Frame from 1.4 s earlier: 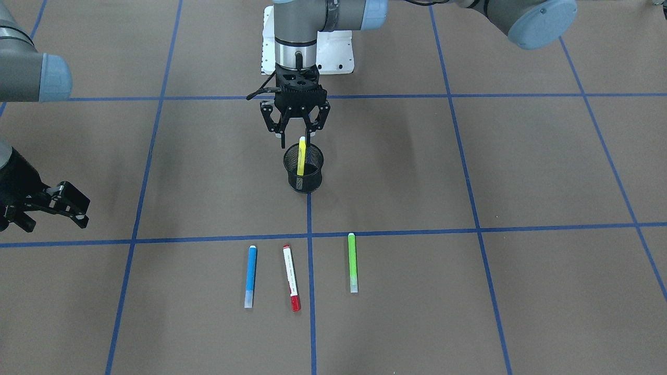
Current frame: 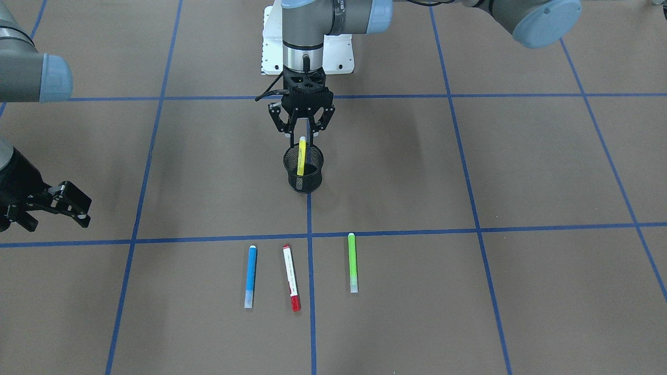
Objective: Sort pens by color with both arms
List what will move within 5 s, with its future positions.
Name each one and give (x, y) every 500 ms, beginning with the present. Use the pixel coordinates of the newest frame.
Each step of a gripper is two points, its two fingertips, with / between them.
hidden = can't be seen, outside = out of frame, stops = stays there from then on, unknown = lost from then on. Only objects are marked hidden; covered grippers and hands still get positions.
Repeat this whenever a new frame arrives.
yellow marker: (301, 162) (299, 161) (305, 166) (322, 181) (344, 206) (380, 277) (386, 285) (386, 282) (384, 278) (370, 280) (363, 280)
robot's left gripper: (310, 146)/(293, 147) (306, 146)/(296, 147) (299, 138)/(292, 138) (305, 137)/(297, 137) (353, 181)/(345, 182) (386, 253)/(379, 255) (404, 269)/(398, 271) (390, 257)/(383, 258) (390, 255)/(383, 257) (397, 249)/(370, 253) (430, 241)/(389, 244)
robot's right gripper: (86, 224)/(37, 228) (87, 223)/(38, 227) (88, 223)/(39, 227) (90, 223)/(41, 228) (92, 224)/(43, 228) (96, 225)/(46, 230) (100, 226)/(50, 232) (101, 227)/(51, 233) (100, 227)/(50, 233) (101, 227)/(51, 233) (102, 235)/(51, 240)

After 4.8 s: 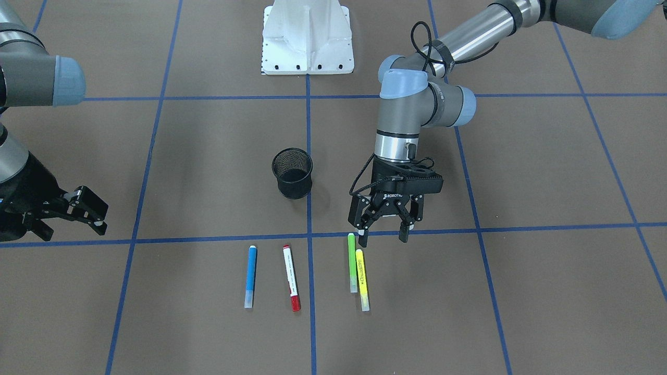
robot's left gripper: (402, 242)/(365, 247) (486, 241)/(442, 243) (608, 228)/(559, 223) outside/(623, 192) outside/(645, 174) outside/(646, 170) outside/(651, 161) outside/(654, 146) outside/(653, 145) outside/(655, 146) outside/(657, 147)
robot's right gripper: (103, 231)/(53, 237) (91, 243)/(41, 246) (57, 247)/(5, 252) (17, 235)/outside outside outside outside stops

